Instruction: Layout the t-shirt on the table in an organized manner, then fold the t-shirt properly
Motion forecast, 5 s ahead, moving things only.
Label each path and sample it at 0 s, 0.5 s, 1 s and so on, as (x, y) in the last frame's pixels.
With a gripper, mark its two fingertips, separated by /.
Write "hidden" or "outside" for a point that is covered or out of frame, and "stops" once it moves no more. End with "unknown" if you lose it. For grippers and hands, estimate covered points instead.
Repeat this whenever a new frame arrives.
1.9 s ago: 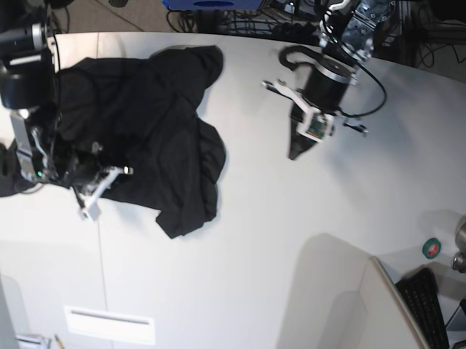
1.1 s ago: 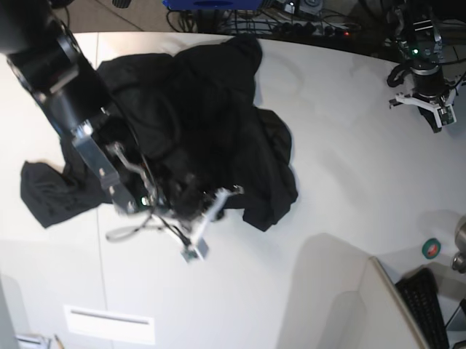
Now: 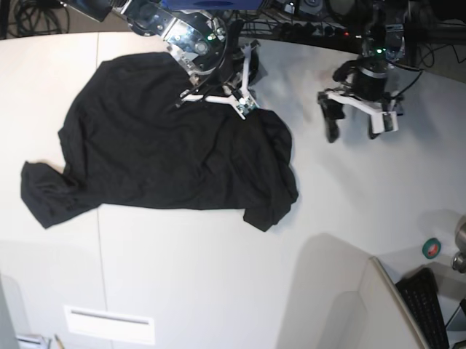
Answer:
black t-shirt: (173, 142) (170, 147) (159, 161) (155, 161) (151, 160) (151, 160) (155, 170) (166, 225) (129, 272) (171, 200) (179, 183)
robot's left gripper: (369, 137)/(333, 141) (339, 144)/(302, 143) (327, 169)/(289, 167) (311, 186)/(274, 184) (285, 221)/(246, 220) (261, 214)/(225, 221) (246, 237)/(245, 238) (250, 348)/(248, 348) outside (290, 161)/(288, 161) (291, 141)/(289, 141)
robot's right gripper: (236, 96)/(229, 101) (217, 132)/(213, 133) (153, 148)/(149, 149) (144, 153)/(140, 154) (118, 162)/(115, 163) (119, 161)/(116, 161) (114, 159)/(111, 160) (51, 284)/(48, 284) outside (32, 156)/(31, 156) (16, 124)/(9, 121)

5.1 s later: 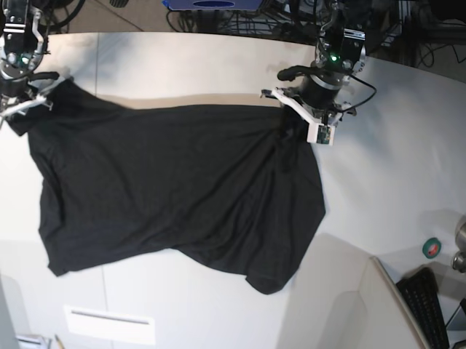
black t-shirt: (178, 182) (178, 179) (177, 176) (177, 176) (177, 176) (177, 176) (177, 176) (177, 176) (176, 176) (176, 174) (180, 169)
robot's left gripper: (297, 139)/(282, 137) (377, 126)/(338, 133) (294, 188)/(294, 188) (250, 183)/(250, 183) (332, 138)/(332, 138) (318, 148)/(317, 148) (298, 164)/(282, 163) (295, 163)/(271, 163) (285, 167)/(263, 167) (289, 164)/(285, 164) (314, 169)/(313, 169)
robot's right gripper: (11, 123)/outside outside (9, 95)/outside (55, 138)/(54, 138) (53, 138)/(52, 138) (60, 129)/(60, 129) (60, 128)/(60, 128) (60, 128)/(60, 128) (61, 128)/(60, 128) (60, 128)/(60, 128) (67, 139)/(67, 139)

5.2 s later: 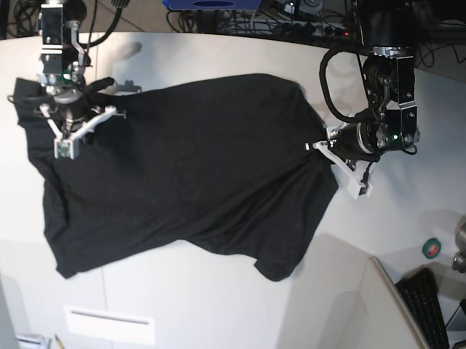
robot's left gripper: (320, 156)/(319, 156) (332, 148)/(324, 148) (325, 170)/(297, 173) (308, 152)/(280, 148) (325, 170)/(296, 165) (302, 148)/(274, 142) (312, 136)/(283, 130) (299, 146)/(270, 141) (281, 154)/(253, 149) (296, 151)/(268, 146) (298, 151)/(270, 146)
robot's right gripper: (87, 148)/(86, 148) (96, 157)/(96, 157) stops

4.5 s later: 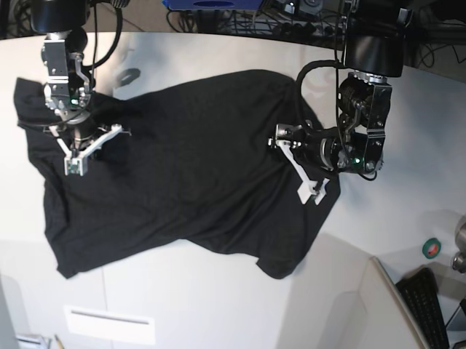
robot's left gripper: (296, 151)/(268, 146) (298, 151)/(270, 146) (290, 146)/(279, 144) (307, 147)/(296, 146) (309, 144)/(290, 143) (305, 146)/(293, 146) (300, 149)/(288, 149) (301, 156)/(289, 156) (300, 148)/(288, 148) (293, 149)/(292, 149) (309, 154)/(308, 154)

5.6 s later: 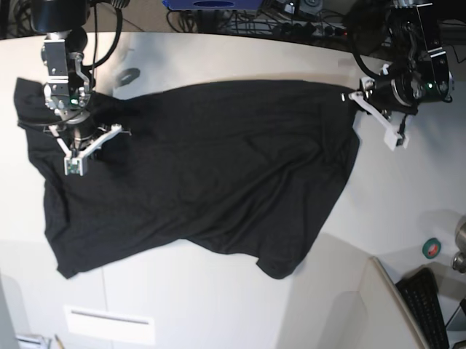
black t-shirt: (191, 165) (193, 162) (194, 160) (194, 160) (194, 159) (194, 159) (194, 159) (194, 159) (191, 157) (190, 154) (190, 153)
robot's left gripper: (356, 106)/(355, 106) (352, 84)/(351, 84) (352, 88)/(351, 88) (353, 88)/(352, 88) (353, 86)/(352, 86) (352, 86)/(352, 86) (353, 86)/(352, 86) (353, 86)/(352, 86) (353, 86)/(352, 86) (353, 84)/(352, 84) (359, 72)/(344, 75)
robot's right gripper: (96, 156)/(96, 156) (77, 142)/(77, 142) (23, 171)/(0, 159) (36, 151)/(16, 141) (31, 130)/(30, 130) (41, 115)/(41, 114) (25, 147)/(9, 138) (40, 140)/(26, 131) (36, 132)/(36, 132) (19, 136)/(18, 136) (24, 131)/(24, 131)

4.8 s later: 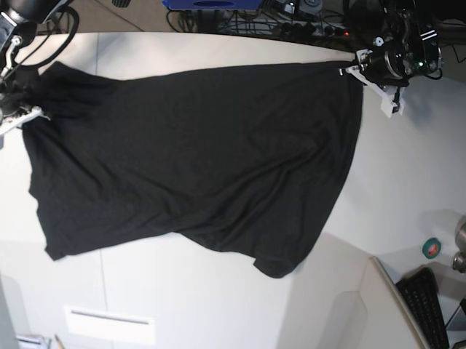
black t-shirt: (190, 153) (190, 153) (190, 153) (190, 153) (190, 153) (189, 153) (190, 151) (192, 149) (193, 150) (187, 167) (182, 184)
robot's left gripper: (352, 75)/(351, 75) (383, 77)/(353, 85) (367, 77)/(343, 80) (362, 86)/(338, 89) (349, 82)/(324, 82) (338, 75)/(329, 75) (353, 70)/(352, 70) (374, 77)/(350, 79) (374, 75)/(349, 76) (346, 71)/(345, 71) (361, 173)/(360, 173)
robot's right gripper: (25, 130)/(24, 130) (24, 133)/(23, 133) (24, 134)/(23, 134) (24, 134)/(23, 134) (23, 140)/(23, 140) (23, 139)/(22, 139) (23, 139)/(22, 138) (23, 139)/(23, 138) (24, 139)/(23, 139) (28, 133)/(28, 133) (20, 185)/(20, 184)

